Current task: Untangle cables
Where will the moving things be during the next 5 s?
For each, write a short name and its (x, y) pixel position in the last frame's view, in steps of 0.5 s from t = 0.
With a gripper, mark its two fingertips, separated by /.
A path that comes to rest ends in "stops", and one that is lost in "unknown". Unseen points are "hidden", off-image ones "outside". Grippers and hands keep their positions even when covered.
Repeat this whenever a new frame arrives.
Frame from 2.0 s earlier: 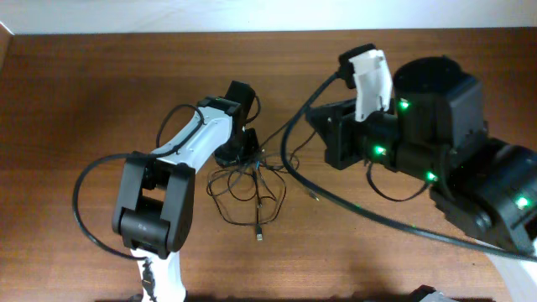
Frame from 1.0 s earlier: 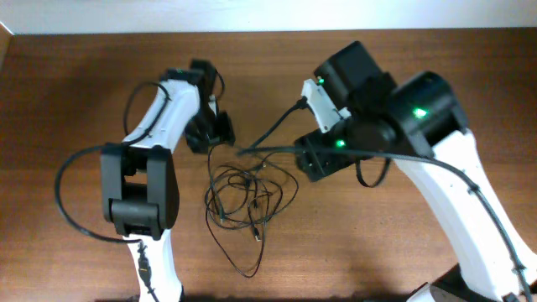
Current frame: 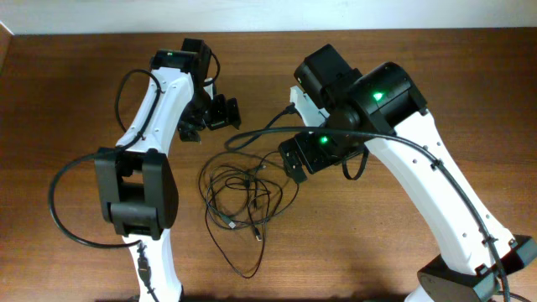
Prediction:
thin black cable: (253, 203) (253, 203) (253, 203) (253, 203) (253, 203) (253, 203) (253, 201) (264, 172) (287, 168) (331, 156) (347, 148)
thin black cable: (247, 196) (247, 196) (247, 196) (247, 196) (247, 196) (247, 196) (247, 196) (253, 190) (267, 193) (277, 196) (277, 195)
thick dark grey cable: (237, 191) (237, 191) (237, 191) (237, 191) (237, 191) (237, 191) (237, 191) (246, 188) (260, 195) (269, 201) (271, 199)
robot's left gripper: (201, 140)/(238, 128) (201, 140)/(238, 128) (201, 140)/(238, 128) (202, 140)/(238, 128) (201, 140)/(238, 128) (201, 140)/(238, 128) (202, 140)/(238, 128) (202, 140)/(238, 128) (201, 140)/(238, 128) (218, 130)/(243, 122) (282, 167)/(306, 170)
robot's right gripper: (288, 171)/(330, 152) (288, 171)/(330, 152) (288, 171)/(330, 152) (290, 154)/(302, 149) (260, 196)/(285, 182) (212, 268)/(227, 245) (219, 257)/(219, 257) (242, 175)/(242, 175) (311, 122)/(311, 122) (346, 104)/(346, 104) (380, 100)/(381, 100)

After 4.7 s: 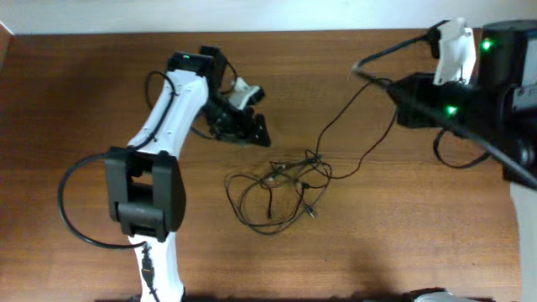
thin black cable: (349, 139) (346, 154) (363, 144) (380, 134) (398, 124) (382, 131) (369, 137) stops
robot's left gripper: (250, 143)/(270, 145) (297, 166)/(316, 166) (315, 159)/(335, 164) (262, 155)/(267, 156) (234, 152)/(241, 151) (233, 152)/(241, 152) (216, 141)/(247, 142) (264, 140)/(295, 148) (284, 146)/(318, 153) (291, 157)/(315, 160) (293, 158)/(317, 160)
robot's right gripper: (390, 89)/(390, 89) (383, 103)/(383, 103) (383, 107)/(383, 107) (398, 92)/(398, 92) (483, 74)/(483, 74) outside (433, 113)/(475, 115) (364, 132)/(396, 141) (362, 157)/(383, 175) (346, 152)/(364, 172) (346, 152)/(364, 172)

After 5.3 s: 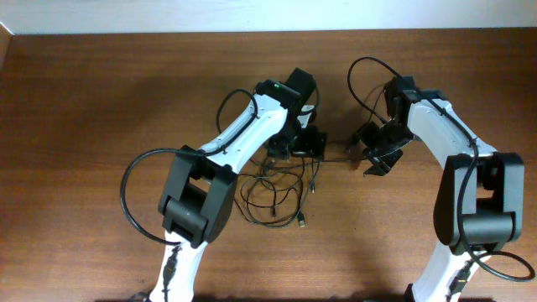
thin black cable: (369, 137) (369, 137) (369, 137) (353, 143) (353, 155) (404, 172) (416, 181) (423, 179) (472, 161) (441, 164) (445, 163)
thin black cable: (274, 189) (272, 191) (271, 191) (265, 191) (256, 192) stops
thick dark grey cable: (268, 190) (271, 188) (272, 188) (268, 184) (270, 178) stops
robot's left gripper: (290, 157)/(323, 159) (318, 168)/(318, 168) (304, 163)/(304, 163) (301, 163)/(301, 163) (262, 149)/(262, 149) (242, 146)/(246, 146) (238, 158)/(243, 158) (231, 158)/(249, 159) (222, 157)/(258, 159) stops
robot's right gripper: (346, 152)/(364, 172) (346, 153)/(363, 171) (339, 157)/(352, 170) (355, 174)/(355, 174) (395, 99)/(395, 99) (464, 118)/(465, 118) (448, 133)/(449, 133) (443, 135)/(443, 135) (532, 109)/(532, 110) (453, 137)/(484, 157) (441, 148)/(474, 168)

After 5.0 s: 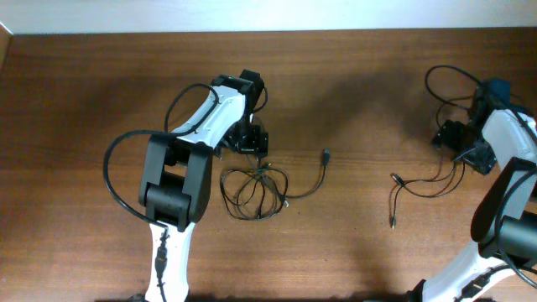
thin black cable: (445, 163) (453, 153) (461, 143) (470, 133) (468, 139) stops
thin black cable: (253, 193) (253, 193) (253, 193) (253, 193) (253, 193) (253, 193) (253, 193) (254, 194) (254, 191) (253, 166) (252, 169)
thick dark grey cable: (274, 176) (274, 176) (274, 176) (274, 176) (274, 176) (274, 176) (274, 176) (278, 175) (278, 171) (270, 141) (255, 149)
robot's left gripper: (222, 157)/(258, 159) (222, 157)/(258, 159) (222, 157)/(258, 159) (222, 157)/(258, 159) (222, 157)/(258, 159) (222, 157)/(258, 159) (222, 157)/(258, 159) (232, 141)/(269, 141) (275, 145)/(275, 145) (258, 96)/(258, 96) (235, 118)/(235, 118)
robot's right gripper: (441, 148)/(474, 168) (451, 155)/(451, 155) (440, 86)/(440, 86) (471, 136)/(471, 137) (475, 149)/(496, 181) (449, 135)/(487, 156) (368, 150)/(409, 152) (341, 173)/(376, 174) (333, 185)/(365, 187) (326, 189)/(358, 190) (296, 172)/(313, 173)

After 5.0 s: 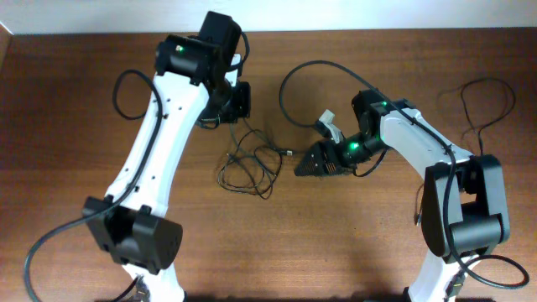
thin black cable: (252, 169) (248, 168) (248, 168) (250, 166) (280, 162) (288, 172) (285, 182) (283, 185) (277, 185) stops
thick dark grey cable: (255, 149) (237, 154) (237, 159) (237, 158) (243, 162) (246, 164) (244, 165) (238, 164) (228, 159) (223, 158) (223, 158)
robot's left gripper: (235, 118)/(235, 118) (215, 132)/(215, 132) (218, 142)/(218, 142) (217, 139)/(219, 139) (218, 138)/(219, 138) (220, 141)/(220, 141) (215, 141)/(215, 141) (196, 142)/(196, 142) (169, 141)/(169, 141) stops
robot's right gripper: (296, 172)/(313, 173) (263, 165)/(272, 166) (255, 171)/(272, 172) (264, 148)/(264, 148) (299, 101)/(299, 101) (367, 128)/(367, 128) (357, 169)/(357, 168) (363, 165)/(364, 165) (343, 162)/(351, 161) (286, 171)/(299, 168) (252, 195)/(265, 188)

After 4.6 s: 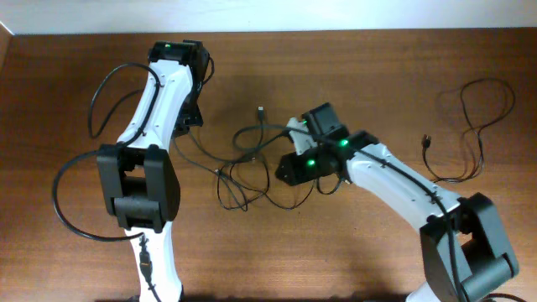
thin black cable: (274, 185) (274, 185) (272, 185) (264, 187) (270, 182) (329, 143) (436, 156) (467, 176) (450, 169) (457, 175) (457, 175)
thick dark grey cable: (223, 158) (223, 158) (222, 158) (221, 159) (222, 158) (235, 149) (237, 149) (235, 152) (236, 152) (243, 154) (255, 154)
robot's left gripper: (169, 139)/(169, 139) (169, 139)/(169, 139) (169, 138)/(169, 138) (169, 137)/(169, 137) (170, 137)/(170, 137) (171, 135)/(171, 135) (171, 135)/(171, 135) (171, 135)/(171, 135) (173, 135)/(173, 135) (196, 131)/(196, 131) (212, 120)/(247, 108)
robot's right gripper: (276, 175)/(289, 171) (252, 198)/(266, 191) (254, 195)/(265, 190) (254, 196)/(259, 192) (299, 207)/(300, 207) (396, 122)/(396, 122) outside outside (487, 133)/(487, 133) (425, 116)/(459, 131) (330, 127)/(357, 120)

